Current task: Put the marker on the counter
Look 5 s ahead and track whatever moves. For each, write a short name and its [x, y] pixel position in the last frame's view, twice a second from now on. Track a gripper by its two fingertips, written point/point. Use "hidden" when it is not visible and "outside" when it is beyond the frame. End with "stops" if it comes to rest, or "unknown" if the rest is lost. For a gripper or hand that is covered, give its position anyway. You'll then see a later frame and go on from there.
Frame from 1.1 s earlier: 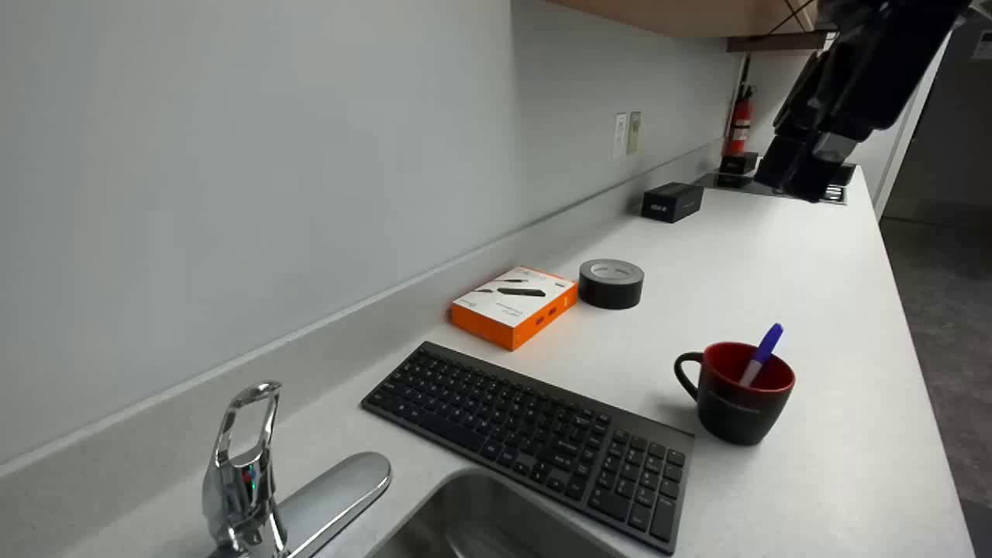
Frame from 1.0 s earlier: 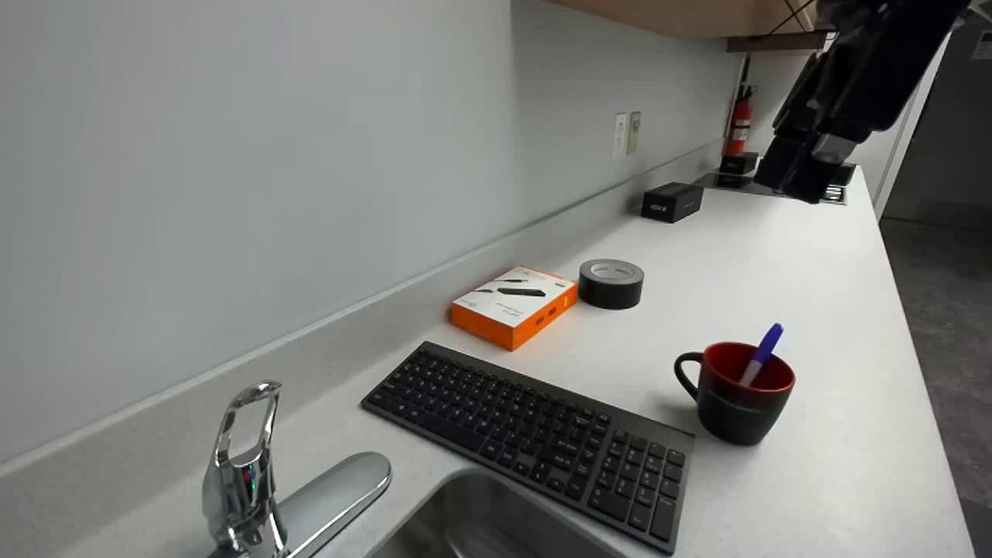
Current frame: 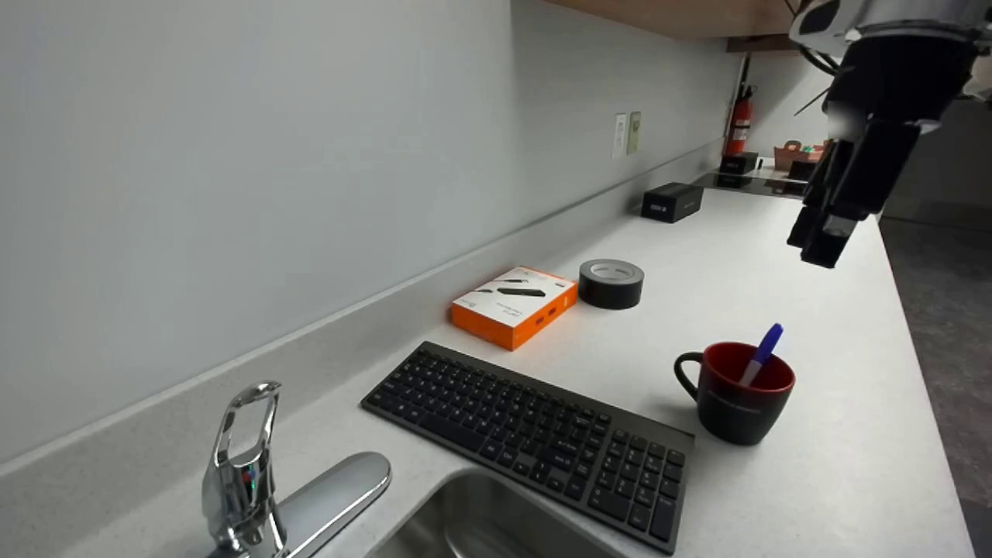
marker with blue cap: [755, 366] [755, 366] [755, 366] [755, 366] [755, 366] [755, 366] [757, 358] [754, 313] [738, 266] [716, 233] [711, 261]
black robot gripper: [817, 263]/[800, 245] [823, 292]/[820, 282] [820, 297]/[817, 287] [807, 315]/[809, 304] [784, 336]/[787, 322] [761, 357]/[766, 341] [769, 348]/[772, 341] [774, 299]/[776, 292] [759, 253]/[760, 247] [733, 228]/[733, 222] [727, 263]/[728, 256]

